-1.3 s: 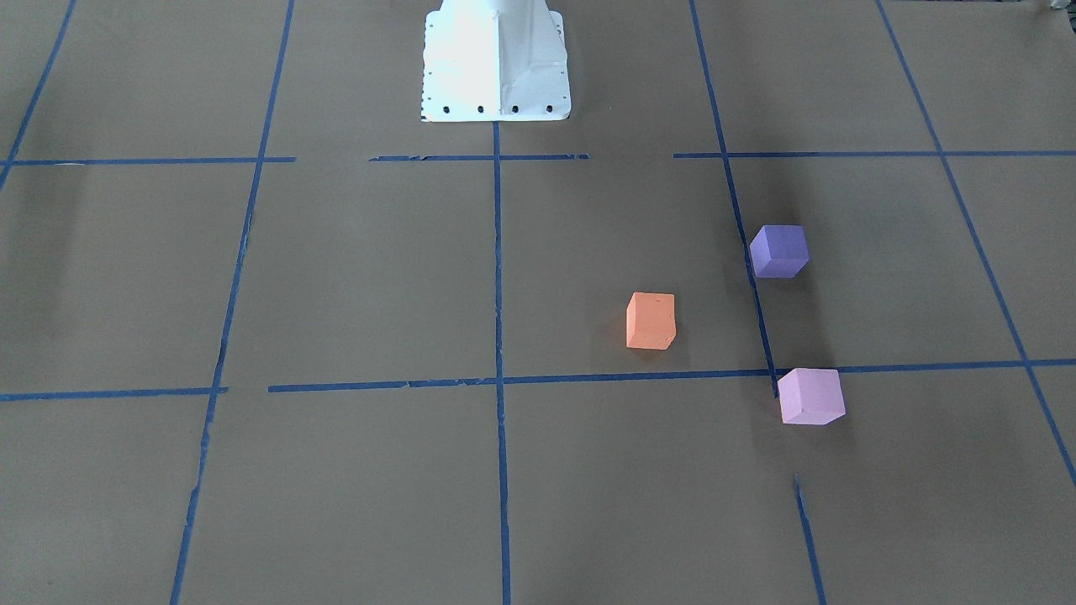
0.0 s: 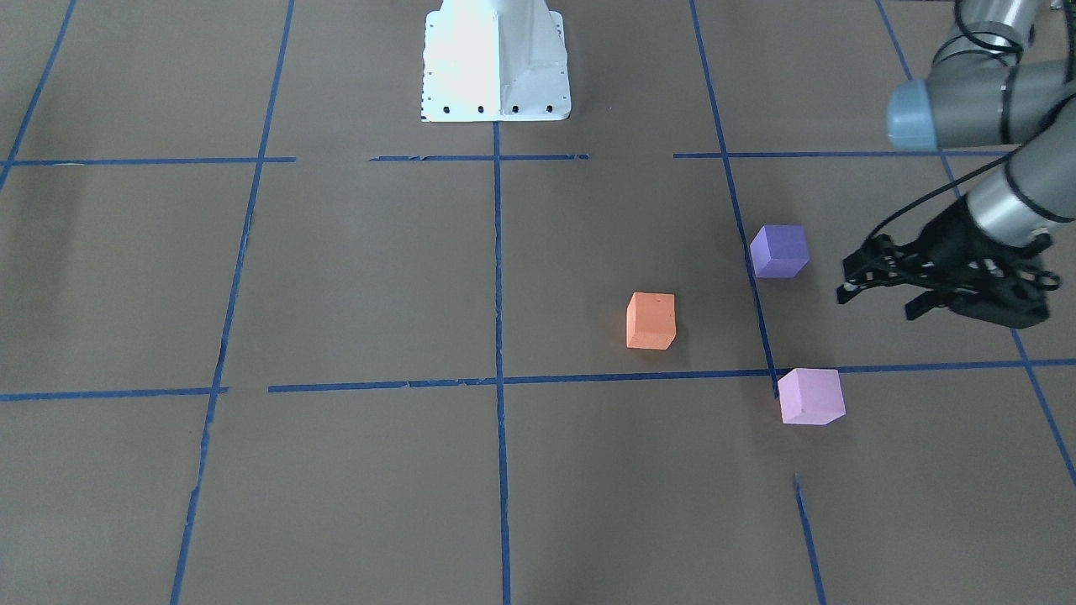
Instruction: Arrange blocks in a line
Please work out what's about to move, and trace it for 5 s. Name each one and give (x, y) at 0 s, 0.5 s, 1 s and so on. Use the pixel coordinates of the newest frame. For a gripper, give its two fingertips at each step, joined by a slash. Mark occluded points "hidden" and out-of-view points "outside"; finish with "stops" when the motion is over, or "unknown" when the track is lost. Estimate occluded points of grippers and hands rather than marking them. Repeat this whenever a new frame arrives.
orange block: (651, 321) (651, 321) (651, 321) (662, 321) (718, 320) (765, 319) (783, 316) (800, 313) stops
robot's left gripper: (905, 316)/(841, 300) (715, 320)/(652, 315) (680, 330)/(619, 329) (670, 327)/(613, 326) (678, 325)/(642, 325) (790, 315)/(757, 316) (808, 313)/(774, 313) (820, 311)/(768, 311) (864, 305)/(803, 302) (1049, 287)/(979, 280) outside

